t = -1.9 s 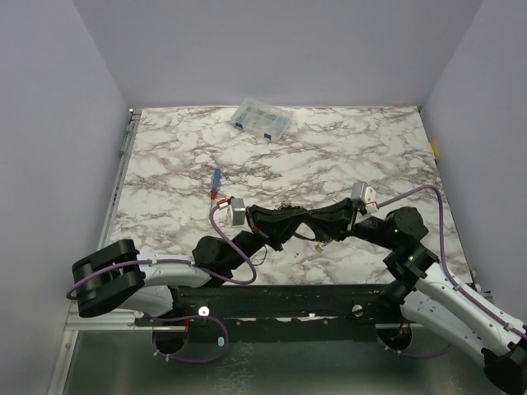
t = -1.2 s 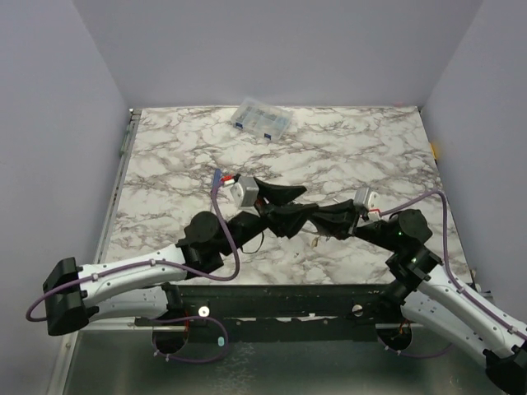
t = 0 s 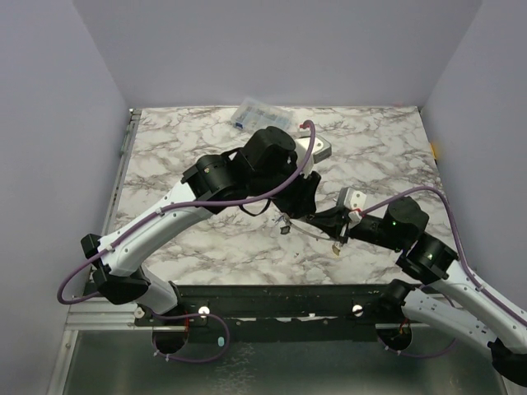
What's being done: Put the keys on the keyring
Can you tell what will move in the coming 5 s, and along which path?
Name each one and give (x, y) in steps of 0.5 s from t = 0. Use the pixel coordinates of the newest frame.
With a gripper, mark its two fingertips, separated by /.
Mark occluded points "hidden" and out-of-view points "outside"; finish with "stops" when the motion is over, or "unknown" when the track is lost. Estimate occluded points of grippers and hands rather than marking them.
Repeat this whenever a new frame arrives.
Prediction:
large metal keyring with tagged keys: (311, 221) (311, 221) (312, 222) (311, 222) (297, 221) (281, 220) (273, 219) (274, 217) (270, 216) (275, 216) (285, 220)
robot's left gripper: (307, 201)/(315, 210) (310, 210)/(316, 217) (313, 212)/(313, 212) (308, 208)/(308, 208) (296, 207)/(296, 207) (282, 207)/(282, 207) (273, 198)/(273, 198) (275, 195)/(275, 195) (279, 194)/(279, 194) (280, 195)/(280, 195) (283, 200)/(283, 200)
robot's right gripper: (307, 218)/(307, 216) (307, 218)/(308, 217) (309, 218)/(309, 217) (305, 215)/(305, 213) (296, 214)/(307, 194) (299, 210)/(312, 188) (291, 206)/(299, 193) (280, 206)/(286, 192) (275, 203)/(279, 191) (289, 212)/(294, 193) (287, 216)/(290, 198)

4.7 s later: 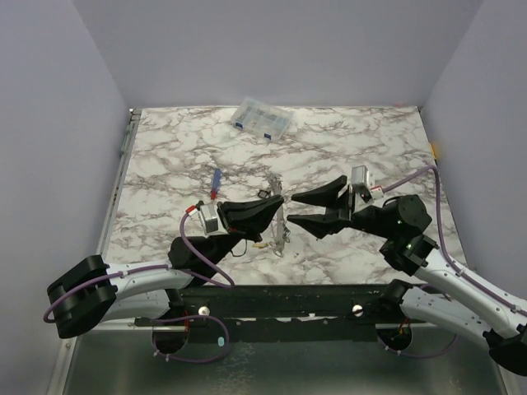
large metal keyring with tagged keys: (278, 216) (290, 222) (287, 221) (281, 221) (281, 221) (282, 222) (284, 222) (292, 223) (299, 226) (303, 230) (305, 231)
robot's left gripper: (282, 197)/(282, 197) (283, 201)/(283, 201) (283, 203)/(283, 203) (284, 204)/(284, 204) (282, 201)/(282, 201) (284, 203)/(284, 204) (283, 201)/(286, 211) (259, 194)/(266, 221) (268, 184)/(281, 219) (293, 203)/(296, 227) (302, 210)/(302, 226)
robot's right gripper: (288, 216)/(291, 196) (289, 215)/(291, 197) (289, 209)/(292, 196) (282, 213)/(283, 204) (281, 206)/(281, 206) (284, 208)/(284, 207) (285, 208)/(286, 208) (290, 208)/(290, 207) (301, 213)/(301, 212) (305, 221)/(305, 220) (306, 222)/(306, 222)

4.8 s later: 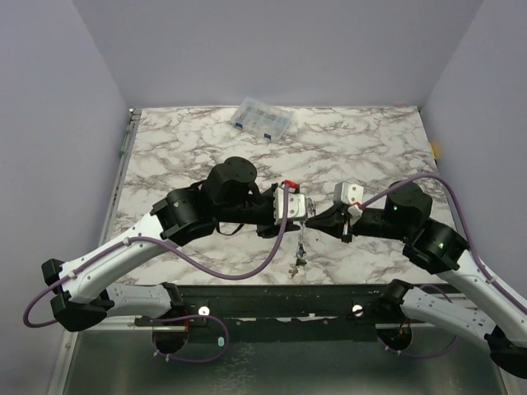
robot's left gripper: (300, 210)/(301, 228) (305, 211)/(304, 224) (307, 215)/(306, 222) (310, 218)/(310, 218) (305, 216)/(305, 216) stops
robot's right gripper: (306, 222)/(306, 222) (306, 223)/(306, 223) (307, 223)/(307, 223) (310, 228)/(314, 211) (320, 220)/(326, 201) (305, 228)/(306, 213) (304, 225)/(305, 210) (300, 222)/(301, 209) (302, 224)/(302, 213) stops

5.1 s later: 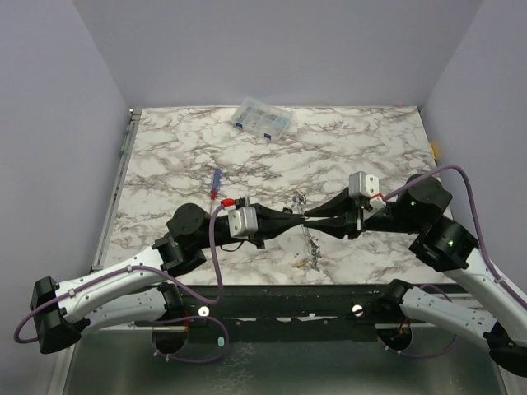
robot's right gripper: (302, 224)/(303, 215) (303, 222)/(304, 212) (304, 220)/(305, 213) (310, 218)/(312, 205) (306, 219)/(307, 209) (306, 222)/(307, 213) (307, 225)/(308, 215) (307, 225)/(308, 216) (307, 224)/(308, 216) (306, 223)/(307, 219) (306, 223)/(306, 223)

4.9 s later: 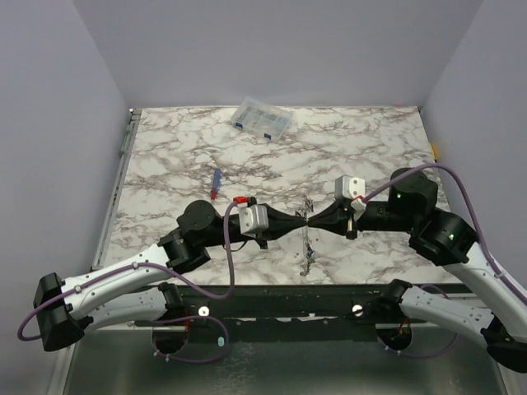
large metal keyring with tagged keys: (308, 234) (312, 230) (320, 224) (325, 221) (340, 201) (375, 176) (397, 164) (410, 161) (417, 162) (412, 163) (411, 162)
robot's left gripper: (307, 222)/(307, 222) (295, 199)/(305, 239) (270, 195)/(289, 227) (271, 207)/(287, 237) (279, 214)/(294, 237) (298, 217)/(312, 230) (327, 197)/(340, 204) (338, 199)/(348, 204) (341, 200)/(349, 204) (344, 202)/(344, 202) (333, 212)/(333, 212)
robot's right gripper: (306, 222)/(306, 222) (309, 223)/(309, 223) (322, 213)/(322, 213) (328, 209)/(328, 209) (340, 191)/(340, 191) (386, 161)/(386, 161) (413, 147)/(413, 147) (432, 145)/(432, 145) (434, 145)/(434, 145) (431, 147)/(431, 147) (427, 146)/(427, 146)

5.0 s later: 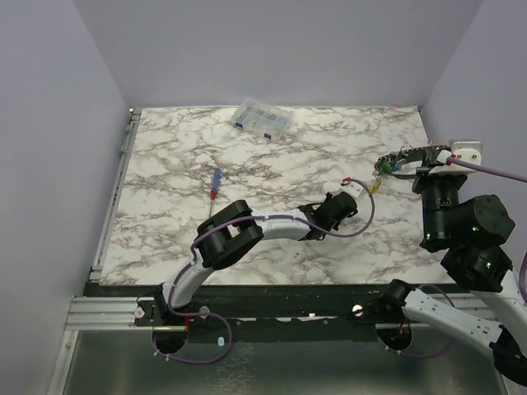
large metal keyring with tagged keys: (411, 162) (401, 162) (382, 167) (352, 186) (333, 204) (322, 223) (320, 234) (319, 233) (313, 234) (309, 234) (305, 239)
silver key with black tag: hidden hidden hidden (268, 199) (273, 208) (280, 213) (285, 213) (289, 214) (292, 209) (296, 218) (297, 225)
robot's left gripper: (333, 212)/(333, 212) (322, 214)/(322, 214) (309, 211)/(309, 211) (279, 202)/(279, 202) (274, 203)/(274, 203) (283, 216)/(283, 216) (289, 224)/(289, 224) (292, 225)/(292, 225) (295, 216)/(295, 216) (297, 227)/(297, 227) (296, 236)/(296, 236)
robot's right gripper: (427, 146)/(427, 146) (416, 145)/(417, 145) (393, 151)/(393, 151) (359, 172)/(359, 172) (333, 194)/(333, 193) (324, 214)/(324, 214) (324, 221)/(324, 220) (321, 222)/(321, 222) (314, 227)/(314, 227) (310, 228)/(310, 228) (307, 233)/(307, 233)

